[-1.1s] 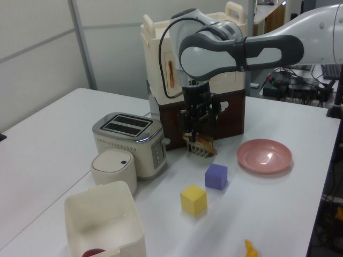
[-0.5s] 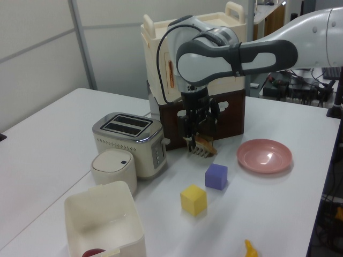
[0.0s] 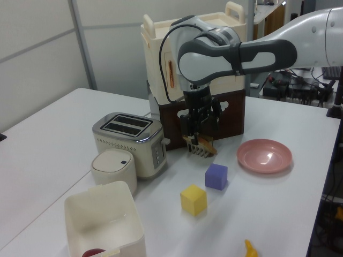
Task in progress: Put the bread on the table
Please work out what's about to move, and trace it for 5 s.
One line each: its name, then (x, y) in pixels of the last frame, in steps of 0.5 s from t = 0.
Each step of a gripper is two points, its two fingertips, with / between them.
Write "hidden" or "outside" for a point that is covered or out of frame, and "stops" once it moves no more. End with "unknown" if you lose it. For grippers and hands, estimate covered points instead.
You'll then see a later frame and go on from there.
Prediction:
small golden bread loaf: hidden hidden hidden hidden hidden hidden hidden (150, 244) (186, 220) (204, 221) (206, 223)
gripper: (215, 131)/(197, 144) (215, 137)/(197, 151) (210, 144)/(193, 158) (182, 179)/(165, 200) (159, 239)/outside outside outside (150, 251)/outside (190, 220)/(188, 224) (207, 174)/(195, 194) (212, 138)/(198, 154)

